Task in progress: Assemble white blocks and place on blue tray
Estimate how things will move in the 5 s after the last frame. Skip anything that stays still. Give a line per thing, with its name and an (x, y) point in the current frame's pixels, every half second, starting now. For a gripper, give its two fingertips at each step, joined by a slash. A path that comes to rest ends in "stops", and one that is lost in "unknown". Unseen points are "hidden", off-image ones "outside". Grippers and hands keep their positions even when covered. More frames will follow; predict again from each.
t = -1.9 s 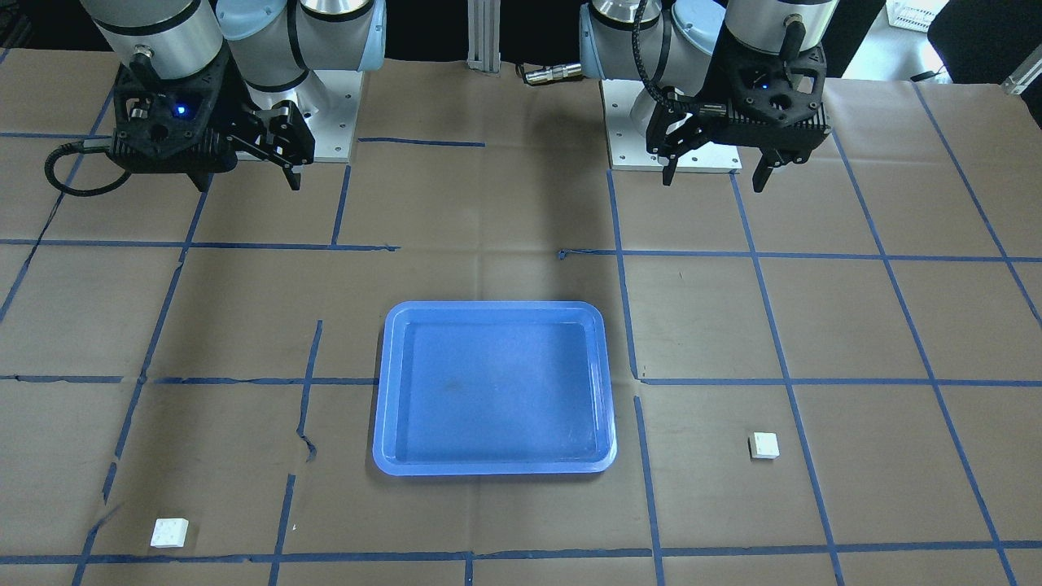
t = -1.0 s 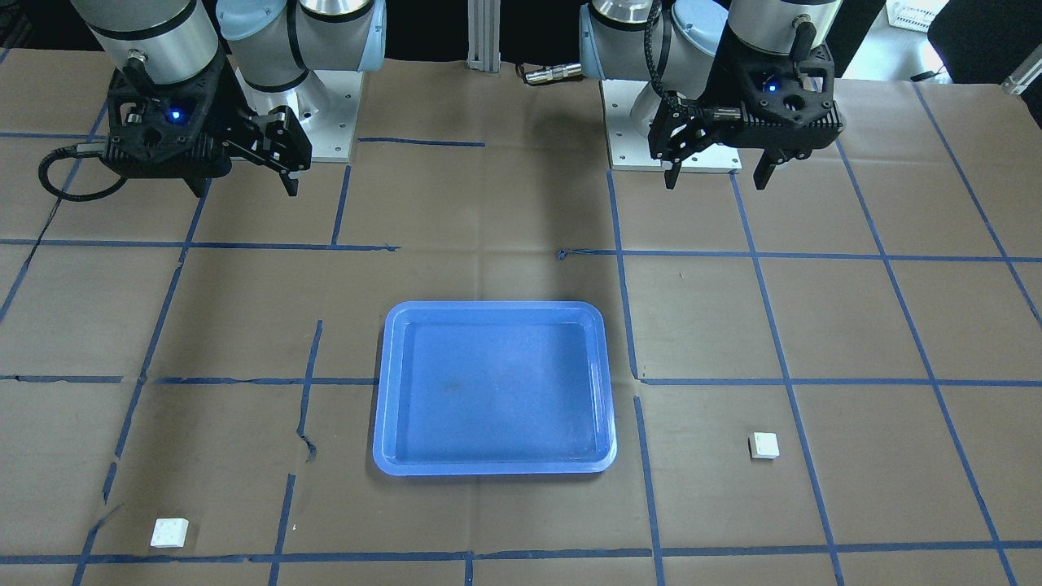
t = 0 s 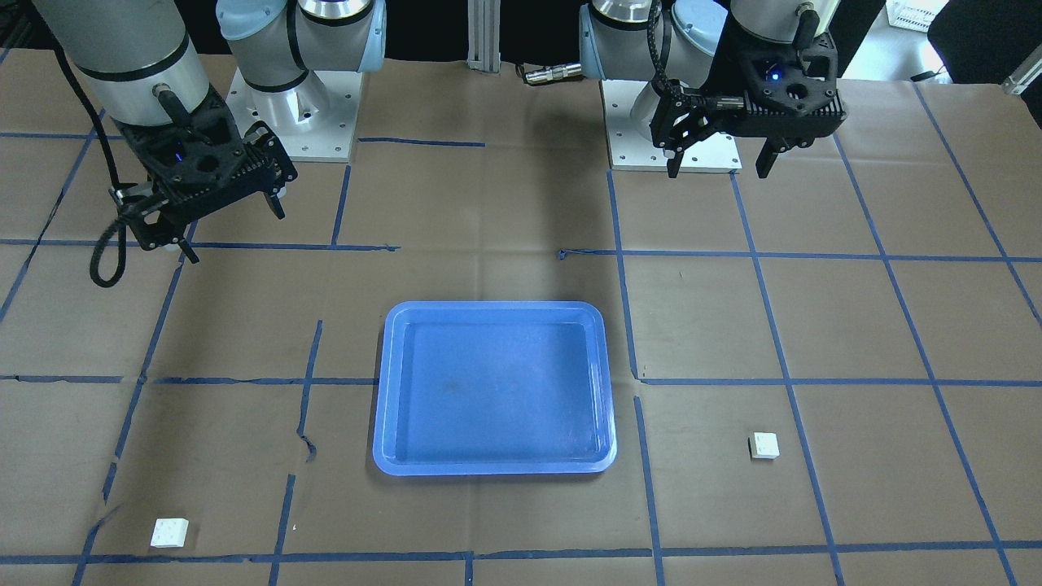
robot's left gripper: (754, 174)/(673, 173) (751, 175)/(671, 174) (751, 175)/(671, 174) (751, 176)/(671, 175) (753, 177)/(672, 176) (761, 224)/(682, 224) (785, 313)/(712, 315) (772, 404)/(705, 404) (776, 440)/(713, 430) (800, 445)/(741, 433) (792, 445)/(740, 435)
robot's right gripper: (274, 219)/(197, 261) (196, 262)/(147, 328) (88, 356)/(45, 438) (59, 427)/(21, 515) (80, 439)/(53, 522) (112, 464)/(88, 544) (147, 485)/(123, 560) (164, 487)/(146, 558) (167, 487)/(151, 555) (169, 501)/(159, 544) (166, 511)/(160, 537)

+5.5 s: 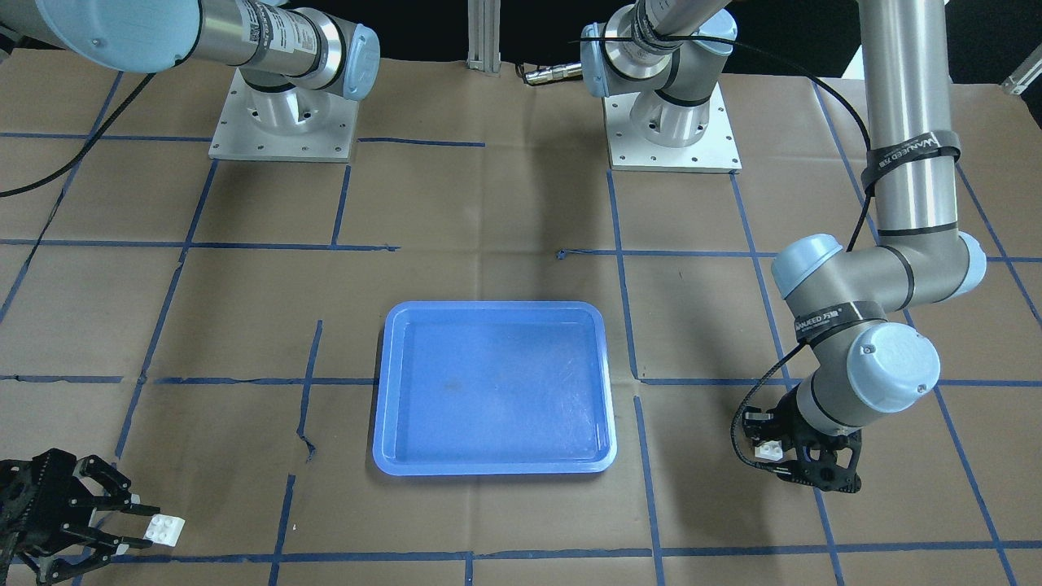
white block: (164, 529) (175, 473) (185, 416) (216, 376) (230, 360) (231, 360) (231, 360) (277, 364) (332, 369) (386, 373) (419, 377)
white block: (768, 448) hidden hidden (557, 392) (533, 390) (500, 384) stops
robot's left gripper: (780, 445)/(752, 439) (779, 438)/(755, 434) (719, 425)/(695, 415) (609, 410)/(594, 390) (525, 394)/(523, 372) (501, 393)/(502, 373) (502, 393)/(503, 360) (506, 393)/(506, 338) (555, 342)/(541, 283) (646, 266)/(603, 212) (710, 222)/(642, 186)
robot's right gripper: (155, 513)/(148, 541) (149, 483)/(142, 512) (171, 406)/(171, 434) (212, 351)/(213, 376) (218, 346)/(219, 372) (219, 346)/(219, 372) (220, 346)/(220, 372) (237, 351)/(237, 376) (290, 357)/(292, 381) (365, 361)/(367, 384) (423, 361)/(425, 382)

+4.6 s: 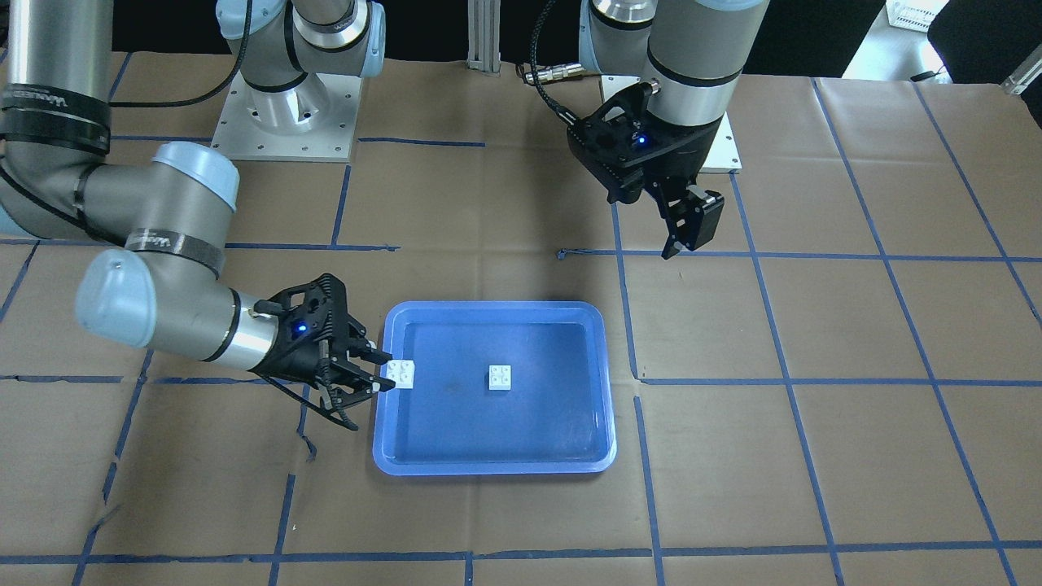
white block: (399, 374) (424, 377) (450, 380) (470, 382) (473, 381) (476, 379) stops
robot's left gripper: (663, 254)/(614, 203) (720, 213)/(647, 184) (734, 191)/(654, 190) (735, 187)/(655, 190) stops
robot's right gripper: (381, 361)/(383, 384) (432, 359)/(433, 379) (457, 365)/(458, 384) (461, 370)/(462, 389) (466, 368)/(466, 387) stops

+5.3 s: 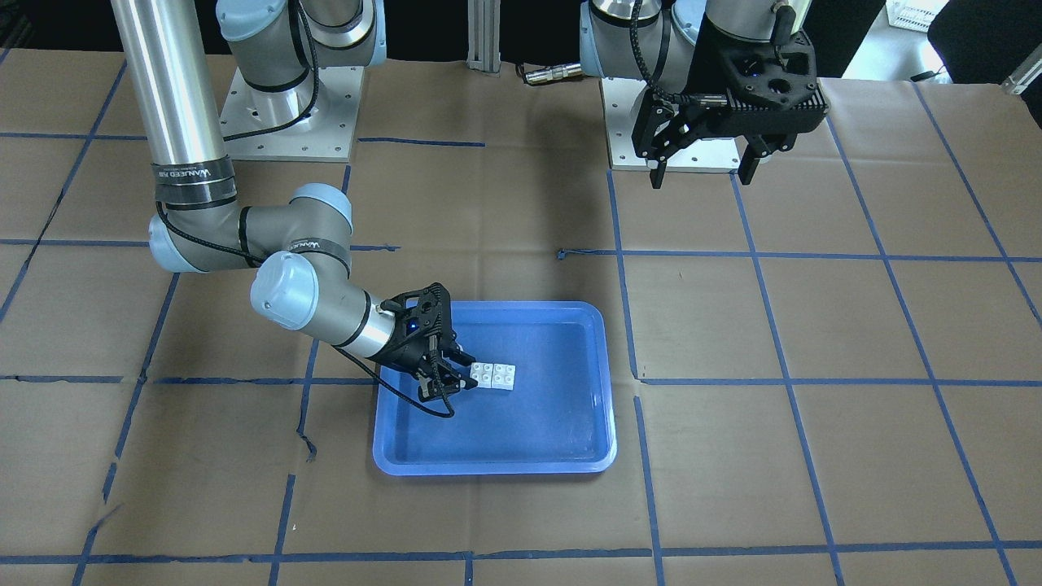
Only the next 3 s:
robot's right gripper: (471, 364)/(473, 384) (470, 359)/(472, 390) (463, 357)/(460, 412) (440, 342)/(414, 400) (391, 311)/(335, 357) (345, 271)/(269, 292) (301, 213)/(217, 221)

